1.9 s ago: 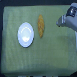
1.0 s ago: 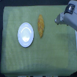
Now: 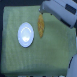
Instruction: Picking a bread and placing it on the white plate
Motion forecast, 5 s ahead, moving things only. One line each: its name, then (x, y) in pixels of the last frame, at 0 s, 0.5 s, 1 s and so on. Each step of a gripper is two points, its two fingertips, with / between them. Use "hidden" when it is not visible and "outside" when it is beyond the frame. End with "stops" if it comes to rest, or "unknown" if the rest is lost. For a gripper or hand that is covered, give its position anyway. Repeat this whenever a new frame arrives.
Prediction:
golden bread loaf: (41, 26) (41, 26) (41, 26) (41, 26) (41, 26) (41, 26) (41, 26) (40, 26) (40, 25) (41, 23) (42, 21)
robot gripper: (42, 14)/(51, 15) (40, 17)/(49, 17) (37, 19)/(46, 20) (36, 21)/(45, 22) (37, 23)/(45, 23) (37, 23)/(46, 24) (37, 24)/(45, 24) (37, 24)/(43, 25) (38, 23)/(42, 24) (39, 21)/(43, 21) (40, 18)/(44, 18)

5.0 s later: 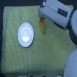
golden bread loaf: (42, 21) (38, 20) (30, 25) (25, 29) (25, 32) (25, 34) (25, 35) (25, 33) (26, 32) stops
robot gripper: (40, 18)/(44, 18) (36, 17)/(40, 18) (29, 21)/(32, 22) (24, 26)/(27, 26) (23, 29)/(27, 29) (23, 32)/(27, 32) (22, 32)/(27, 33) (21, 32)/(29, 32) (21, 31)/(30, 31) (21, 27)/(30, 28) (24, 21)/(34, 22)

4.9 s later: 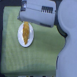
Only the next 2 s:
robot gripper: (22, 22)/(32, 22) (31, 19)/(40, 20) (39, 16)/(49, 17) (50, 17)/(60, 18) (57, 21)/(67, 22)

